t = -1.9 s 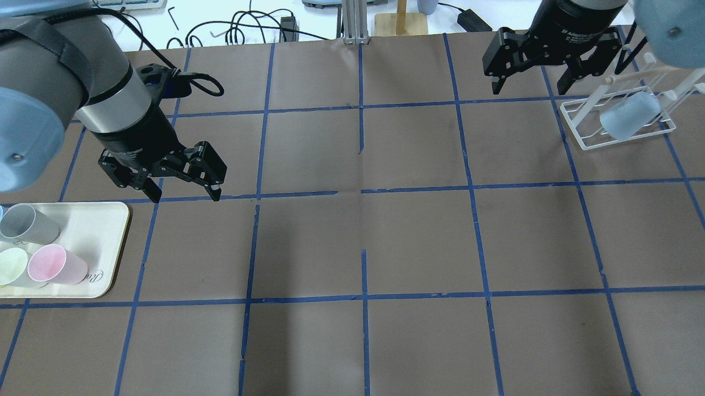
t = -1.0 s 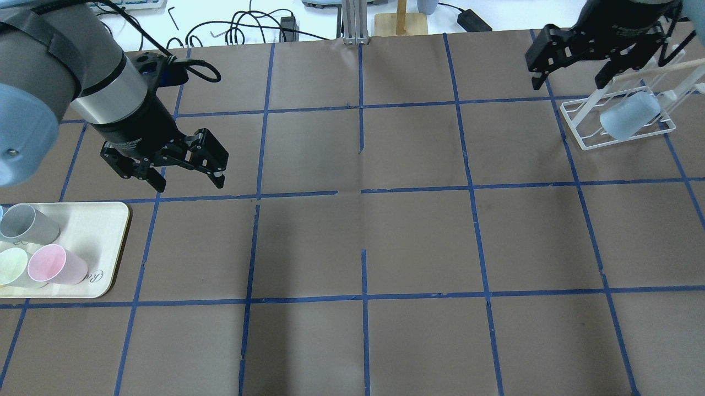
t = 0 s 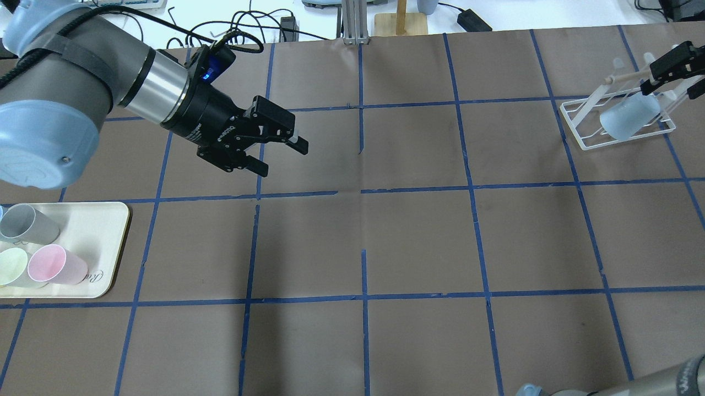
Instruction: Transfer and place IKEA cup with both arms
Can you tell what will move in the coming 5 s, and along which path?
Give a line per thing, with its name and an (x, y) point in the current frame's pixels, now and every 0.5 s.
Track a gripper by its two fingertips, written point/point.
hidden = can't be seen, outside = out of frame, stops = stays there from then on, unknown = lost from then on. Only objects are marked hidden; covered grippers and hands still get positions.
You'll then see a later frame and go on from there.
light blue cup: (630, 116) (630, 116) (630, 116) (630, 116) (630, 116) (630, 116) (630, 116) (635, 113) (644, 103) (657, 87) (670, 70)
robot's left gripper: (270, 171)/(306, 150) (319, 149)/(341, 110) (350, 133)/(356, 83) (372, 117)/(360, 59) (388, 117)/(369, 63) (396, 116)/(370, 64) (400, 113)/(370, 62) stops
robot's right gripper: (647, 89)/(690, 93) (651, 93)/(689, 101) (642, 98)/(679, 109) (632, 95)/(666, 108) (631, 100)/(665, 112) (630, 102)/(665, 114) (628, 103)/(662, 115) (631, 104)/(655, 112) (641, 91)/(666, 99) (659, 70)/(686, 78) (673, 51)/(703, 59)

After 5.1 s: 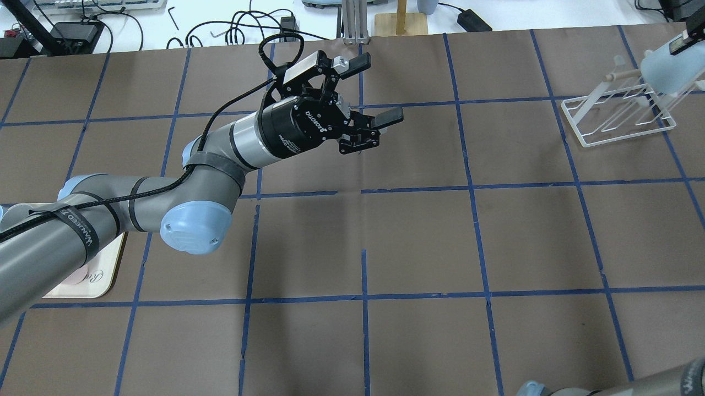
light blue cup: (673, 65) (614, 57) (516, 54) (468, 53) (433, 72) (417, 93) (411, 107) (400, 124) (396, 126) (385, 117) (361, 101)
robot's left gripper: (402, 111)/(372, 62) (403, 111)/(372, 62) (403, 111)/(373, 62) (402, 111)/(372, 62) (403, 111)/(373, 63) (401, 103)/(365, 54) (410, 108)/(374, 59) (413, 108)/(379, 61) (411, 105)/(378, 58) (398, 96)/(370, 53) (375, 74)/(373, 69)
robot's right gripper: (675, 48)/outside (611, 43)/(641, 51) (507, 41)/(535, 50) (457, 35)/(481, 51) (430, 53)/(454, 72) (413, 85)/(438, 101) (408, 94)/(433, 109) (406, 92)/(441, 114) (419, 90)/(456, 109) (515, 75)/(558, 84) (572, 79)/(629, 83)

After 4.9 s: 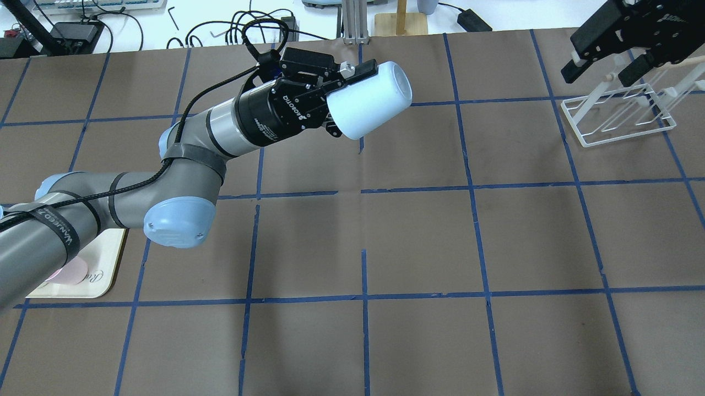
light blue cup: (369, 100) (342, 99) (316, 77) (298, 69) (272, 84) (230, 122) (165, 151) (115, 168) (76, 182) (54, 195) (57, 208)
robot's left gripper: (382, 76)/(375, 63) (354, 75)/(353, 73) (335, 51)/(334, 49) (319, 48)/(319, 46) (294, 66)/(295, 65) (257, 119)/(258, 118) (193, 159)/(194, 158) (134, 174)/(136, 174) (90, 184)/(91, 184) (74, 205)/(75, 205) (79, 215)/(80, 216)
robot's right gripper: (565, 78)/(618, 82) (576, 86)/(638, 88) (500, 85)/(560, 86) (476, 90)/(534, 93) (475, 84)/(533, 87) stops

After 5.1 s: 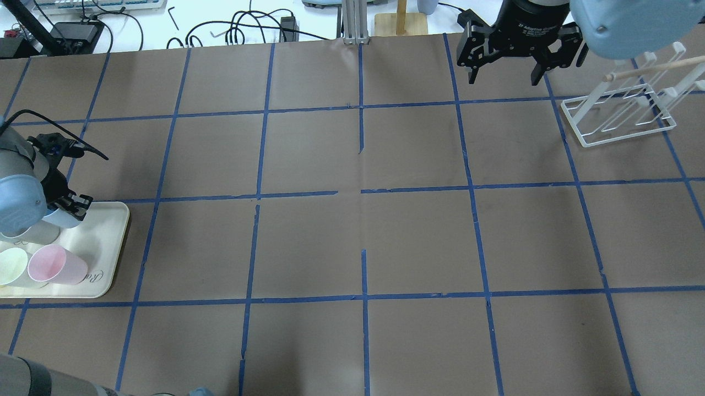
light blue cup: (58, 211) (71, 214) (77, 216) stops
robot's left gripper: (81, 216)/(83, 216) (95, 217)/(96, 217) (98, 221)/(99, 221) (79, 221)/(107, 224) (55, 208)/(96, 213) (66, 174)/(113, 174) (124, 134)/(177, 131) (165, 137)/(220, 138) (162, 151)/(219, 153) (160, 160)/(217, 160) (160, 167)/(216, 168)
robot's right gripper: (475, 79)/(532, 81) (486, 78)/(543, 74) (495, 75)/(554, 72) stops

